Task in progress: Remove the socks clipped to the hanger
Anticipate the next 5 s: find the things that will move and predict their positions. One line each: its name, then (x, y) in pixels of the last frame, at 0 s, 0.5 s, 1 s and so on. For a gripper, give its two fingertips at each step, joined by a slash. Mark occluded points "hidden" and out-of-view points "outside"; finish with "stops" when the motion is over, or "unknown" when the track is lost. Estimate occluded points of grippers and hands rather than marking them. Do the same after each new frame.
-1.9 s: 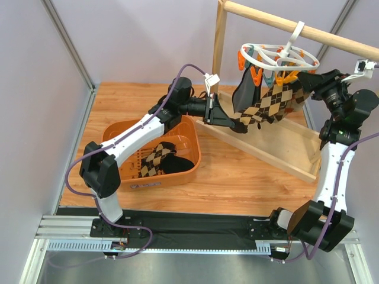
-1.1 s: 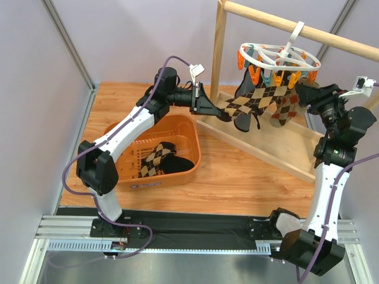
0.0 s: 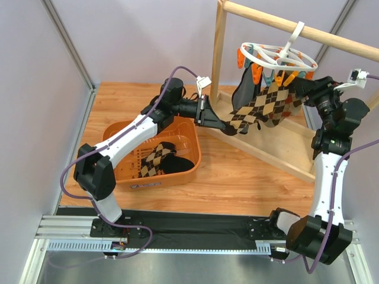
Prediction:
black and tan argyle sock: (262, 107) (259, 108) (261, 108) (265, 107) (267, 108) (268, 110) (269, 111) (267, 107) stops
red and beige argyle sock: (286, 106) (287, 107) (285, 106) (289, 105) (292, 113) (294, 122) (292, 112) (288, 110) (288, 109) (292, 109) (291, 110)
red and beige argyle sock: (293, 99) (293, 99) (291, 99) (294, 100) (298, 107) (302, 115) (298, 108) (296, 104) (296, 103) (299, 104) (300, 104)
white clip hanger: (279, 58) (278, 57) (278, 57) (281, 58) (284, 57) (287, 56) (283, 53) (280, 54) stops
grey and yellow cloth: (245, 95) (244, 94) (244, 94) (248, 94) (253, 94) (259, 95) (254, 100) (245, 94) (248, 95) stops
robot's left gripper: (224, 127)/(224, 127) (224, 131)/(224, 131) (224, 131)/(224, 131) (232, 126)/(232, 126) (235, 118)/(235, 118) (236, 113)/(236, 113) (237, 113)/(237, 113) (236, 115)/(236, 115) (230, 114)/(230, 114) stops
robot's right gripper: (295, 77)/(304, 80) (295, 74)/(303, 77) (294, 79)/(301, 82) (283, 88)/(291, 89) (249, 67)/(256, 68) (244, 59)/(255, 61) (251, 71)/(267, 73) (279, 85)/(298, 88) (291, 87)/(305, 89) (295, 78)/(307, 79) (297, 75)/(307, 76)

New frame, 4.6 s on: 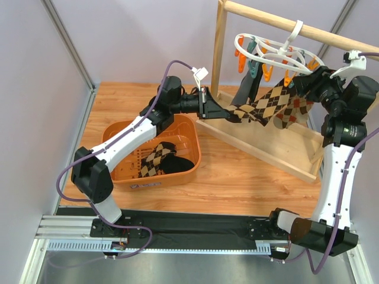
black and tan argyle sock: (266, 105) (266, 104) (266, 103) (242, 115) (199, 129) (165, 130) (155, 160) stops
red and beige argyle sock: (293, 109) (292, 110) (293, 108) (289, 106) (288, 107) (292, 107) (291, 110) (290, 106) (291, 109) (280, 114) (267, 120)
red and beige argyle sock: (300, 104) (301, 104) (301, 103) (296, 101) (294, 101) (298, 101) (297, 101) (296, 100) (296, 103) (293, 109) (289, 120)
grey and yellow cloth: (248, 92) (250, 95) (250, 94) (247, 94) (245, 97) (248, 96) (248, 99) (246, 96) (249, 99) (253, 98) (263, 96)
robot's left gripper: (229, 115)/(229, 115) (228, 114)/(228, 114) (227, 114)/(227, 114) (227, 114)/(227, 114) (209, 106)/(209, 106) (166, 123)/(166, 123) (151, 141)/(169, 145) (163, 138)/(177, 144) (171, 139)/(182, 145) (184, 141)/(192, 148) (213, 130)/(222, 139)
robot's right gripper: (296, 77)/(305, 79) (296, 75)/(306, 76) (294, 73)/(303, 73) (298, 74)/(300, 74) (296, 76)/(302, 77) (287, 93)/(303, 99) (286, 109)/(304, 118) (295, 106)/(315, 115) (294, 105)/(298, 106) (282, 109)/(282, 109) (263, 117)/(263, 117)

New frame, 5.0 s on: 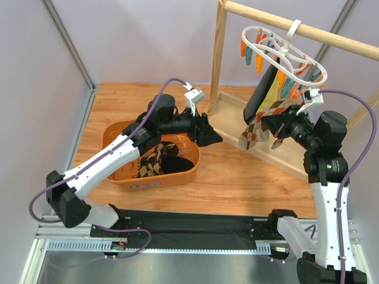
red and beige argyle sock: (267, 120) (265, 121) (265, 120) (266, 119) (265, 117) (265, 117) (264, 117) (263, 117) (263, 118) (262, 117) (254, 116)
white clip hanger: (284, 57) (283, 56) (283, 56) (282, 55) (281, 54) stops
grey and yellow cloth: (263, 96) (260, 93) (261, 93) (260, 92) (258, 91) (258, 91) (255, 89) (256, 89) (255, 89) (255, 89) (260, 88)
robot's left gripper: (213, 130)/(223, 139) (241, 129)/(250, 140) (254, 135)/(254, 135) (252, 136)/(252, 136) (250, 136)/(250, 136) (250, 139)/(250, 139) (250, 140)/(250, 140) (250, 141)/(250, 141) (248, 140)/(248, 140) stops
robot's right gripper: (262, 117)/(262, 117) (258, 118)/(258, 118) (257, 118)/(263, 118) (286, 109)/(299, 116) (292, 91)/(305, 97) (295, 88)/(307, 91) (292, 85)/(300, 86) (289, 85)/(301, 86) (293, 86)/(303, 87) (290, 87)/(298, 88) (293, 86)/(295, 86)

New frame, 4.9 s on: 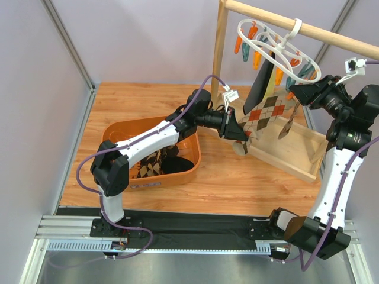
red and beige argyle sock: (262, 116) (227, 117) (187, 118) (166, 156) stops
red and beige argyle sock: (292, 116) (294, 115) (295, 115) (292, 120) (296, 113) (293, 117) (282, 117) (276, 118) (278, 117) (281, 116) (278, 112)
white clip hanger: (280, 52) (280, 54) (281, 56) (282, 56) (281, 55) (282, 55) (287, 57) stops
grey and yellow cloth: (261, 88) (260, 91) (259, 95) (258, 97) (258, 94) (257, 95) (262, 98) (264, 99) (265, 99) (267, 98) (264, 95)
robot's left gripper: (247, 139)/(247, 139) (246, 138)/(246, 138) (194, 118)/(194, 118) (151, 142)/(167, 144) (151, 137)/(168, 141) (164, 138)/(176, 144) (193, 138)/(204, 145) (225, 129)/(233, 139) (250, 127)/(256, 137) (264, 136)/(265, 138) (262, 130)/(262, 130)
robot's right gripper: (292, 86)/(295, 86) (292, 86)/(295, 86) (290, 90)/(302, 92) (289, 110)/(305, 119) (287, 118)/(304, 128) (293, 118)/(297, 119) (281, 114)/(281, 114) (271, 117)/(271, 117) (271, 114)/(271, 114) (271, 115)/(271, 115) (276, 118)/(286, 124)

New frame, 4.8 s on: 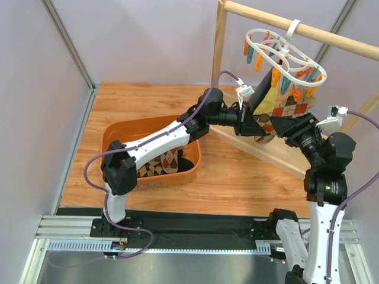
red and beige argyle sock: (283, 115) (271, 109) (261, 106) (260, 108) (261, 109) (261, 109) (261, 109) (250, 115) (236, 120) (194, 122) (155, 143)
robot's left gripper: (265, 133)/(265, 133) (252, 125)/(252, 125) (240, 117)/(240, 117) (239, 120)/(239, 120) (240, 120)/(240, 120) (240, 120)/(240, 120) (241, 120)/(241, 120) (242, 120)/(242, 120) (240, 123)/(240, 123) (200, 116)/(200, 116) (163, 136)/(163, 136)
robot's right gripper: (271, 116)/(277, 121) (295, 109)/(310, 115) (311, 101)/(320, 104) (306, 94)/(316, 92) (303, 93)/(311, 91) (297, 92)/(306, 89) (294, 88)/(301, 85) (297, 85)/(299, 85) (297, 87)/(299, 86) (305, 87)/(311, 87) (310, 91)/(325, 101)

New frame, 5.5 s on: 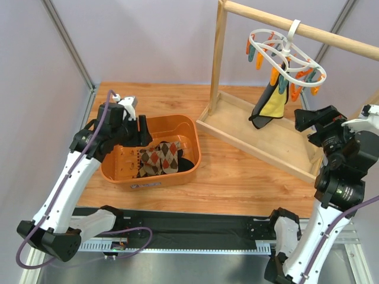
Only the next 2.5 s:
grey and yellow cloth: (271, 101) (269, 98) (263, 97) (257, 98) (265, 99) (272, 98)
robot's left gripper: (137, 139)/(152, 139) (143, 132)/(160, 137) (151, 140)/(166, 147) (154, 138)/(168, 146) (152, 149)/(165, 158) (151, 149)/(165, 157)
robot's right gripper: (297, 109)/(315, 122) (243, 122)/(264, 124) (258, 101)/(281, 109) (255, 123)/(277, 130) (237, 153)/(255, 154) (241, 150)/(259, 150)

